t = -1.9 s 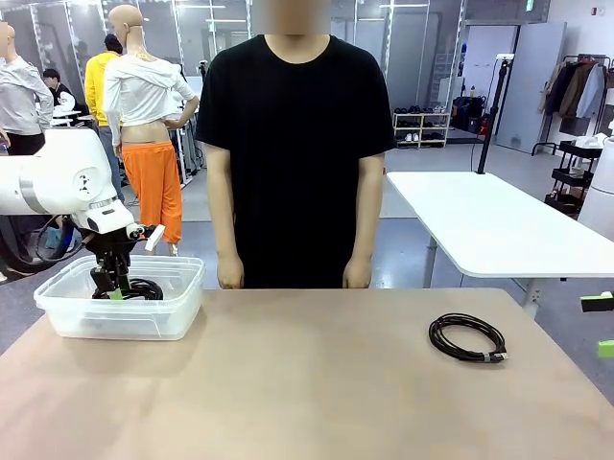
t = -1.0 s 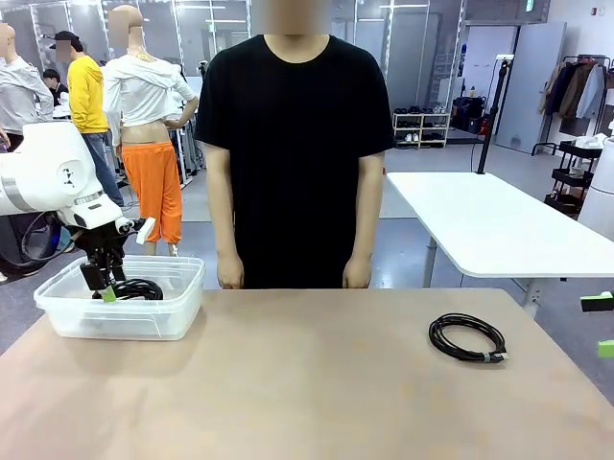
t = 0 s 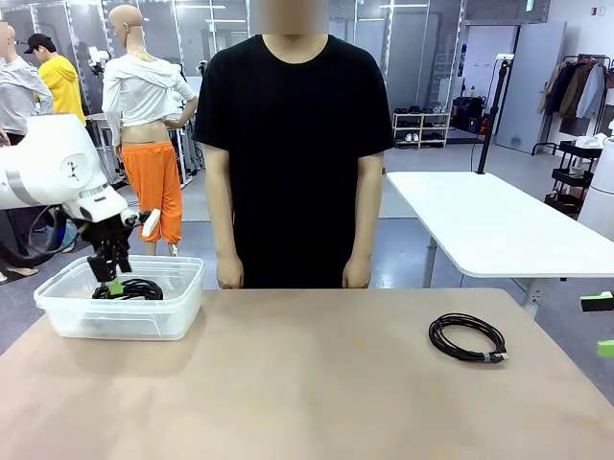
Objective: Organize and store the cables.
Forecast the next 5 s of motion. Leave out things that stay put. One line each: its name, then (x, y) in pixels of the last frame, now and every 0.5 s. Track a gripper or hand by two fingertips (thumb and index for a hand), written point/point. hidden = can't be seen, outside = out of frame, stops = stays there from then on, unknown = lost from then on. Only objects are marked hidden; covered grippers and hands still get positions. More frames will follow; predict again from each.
coiled black cable: (467, 338) (467, 338) (467, 338) (467, 338) (467, 338) (467, 338) (467, 338) (467, 338) (467, 338) (466, 335) (460, 320)
robot's left gripper: (117, 292)/(129, 272) (124, 245)/(125, 230) (87, 289)/(89, 267) (80, 316)/(86, 284) (83, 315)/(89, 282) (74, 310)/(81, 276) (60, 315)/(70, 282) stops
robot's right gripper: (582, 307)/(599, 347) outside (598, 268)/(612, 306) (543, 311)/(559, 348) (540, 316)/(555, 355) (519, 327)/(535, 363) (486, 337)/(500, 368) (482, 346)/(497, 376) (487, 360)/(492, 370) (483, 359)/(487, 365) (483, 344)/(486, 349)

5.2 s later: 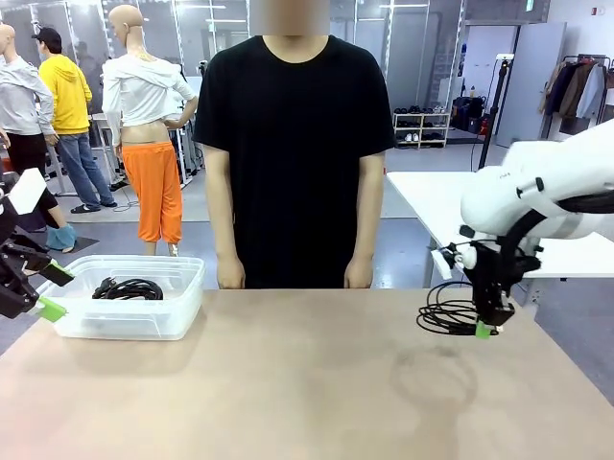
coiled black cable: (456, 310) (381, 317) (339, 336) (297, 356) (295, 360) stops
robot's left gripper: (60, 315)/(70, 282) (60, 315)/(70, 282) (60, 315)/(70, 282) (60, 315)/(70, 282) (74, 321)/(84, 289) (125, 331)/(126, 301) (197, 344)/(192, 312) (275, 335)/(265, 305) (296, 346)/(285, 315) (296, 348)/(288, 316) (296, 371)/(294, 338)
robot's right gripper: (480, 334)/(483, 339) (403, 340)/(404, 345) (331, 366)/(331, 371) (308, 376)/(307, 388) (306, 364)/(303, 385) (357, 323)/(357, 347) (476, 315)/(490, 347) (596, 323)/outside outside stops

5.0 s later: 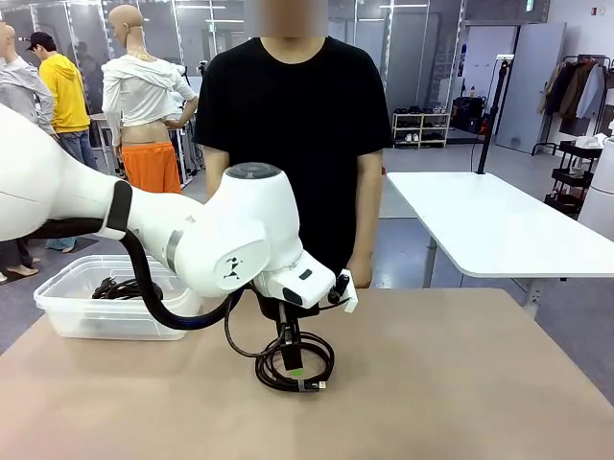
coiled black cable: (295, 361) (295, 361) (295, 362) (295, 362) (289, 351) (274, 304) (268, 280) (262, 282) (130, 259) (107, 265) (119, 285)
hand on the left: (243, 285)/(237, 289) (243, 285)/(237, 289) (243, 285)/(237, 289) (243, 285)/(237, 289) (243, 285)/(237, 289) (243, 285)/(236, 289) (242, 285)/(235, 289) (239, 285)/(232, 289) (233, 286)/(227, 290) stops
hand on the right: (346, 287)/(352, 291) (347, 287)/(353, 291) (347, 287)/(353, 291) (346, 287)/(352, 291) (346, 286)/(352, 291) (346, 286)/(352, 290) (345, 286)/(351, 290) (342, 286)/(347, 290) stops
robot's left gripper: (296, 371)/(294, 338) (300, 384)/(298, 352) (302, 393)/(299, 369) (300, 393)/(299, 377) (300, 384)/(299, 379) (281, 316)/(283, 310) (269, 304)/(271, 298) (253, 304)/(256, 299) (116, 280)/(120, 275) (104, 286)/(106, 282) (101, 293)/(111, 270)

